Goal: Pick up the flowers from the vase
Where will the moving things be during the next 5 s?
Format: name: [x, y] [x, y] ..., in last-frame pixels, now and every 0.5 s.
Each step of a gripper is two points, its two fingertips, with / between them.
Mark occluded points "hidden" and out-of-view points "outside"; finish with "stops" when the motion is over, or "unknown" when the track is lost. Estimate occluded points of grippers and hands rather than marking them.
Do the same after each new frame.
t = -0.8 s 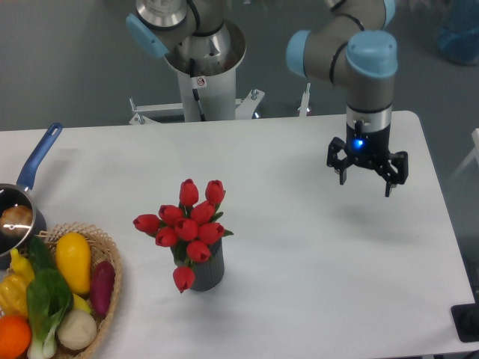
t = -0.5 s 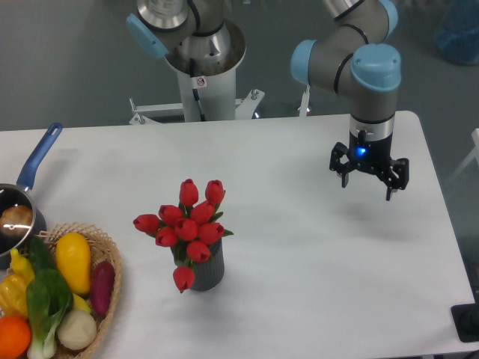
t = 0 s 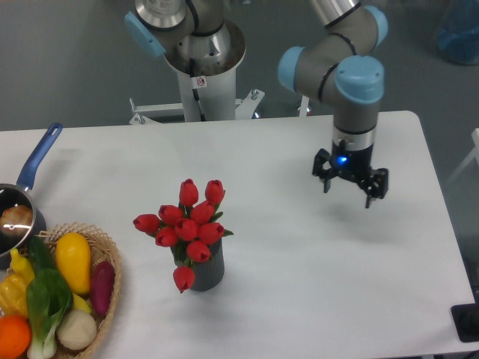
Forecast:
red tulip bouquet: [189, 228] [189, 228] [189, 228] [189, 228] [188, 229] [188, 230] [189, 226] [188, 194] [186, 140] [203, 98] [287, 96]
gripper: [368, 202]/[329, 189] [320, 220]/[284, 203] [274, 226]/[235, 205] [234, 227]/[196, 203] [220, 235]/[182, 208] [202, 236]/[186, 223] [201, 225]/[201, 225] [196, 192]/[196, 192] [197, 142]/[197, 142] [203, 101]/[203, 101] [281, 98]/[281, 98]

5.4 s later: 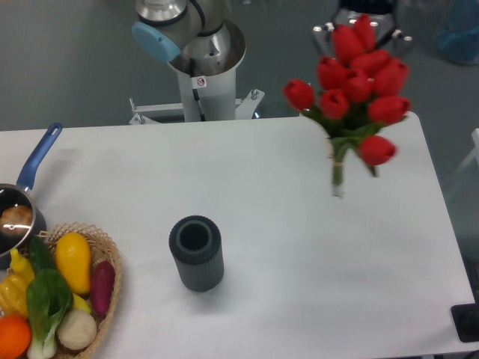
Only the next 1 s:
red tulip bouquet: [353, 95] [401, 125] [394, 169]
gripper: [352, 100]/[352, 100] [410, 128]/[410, 128] [388, 162]/[388, 162]

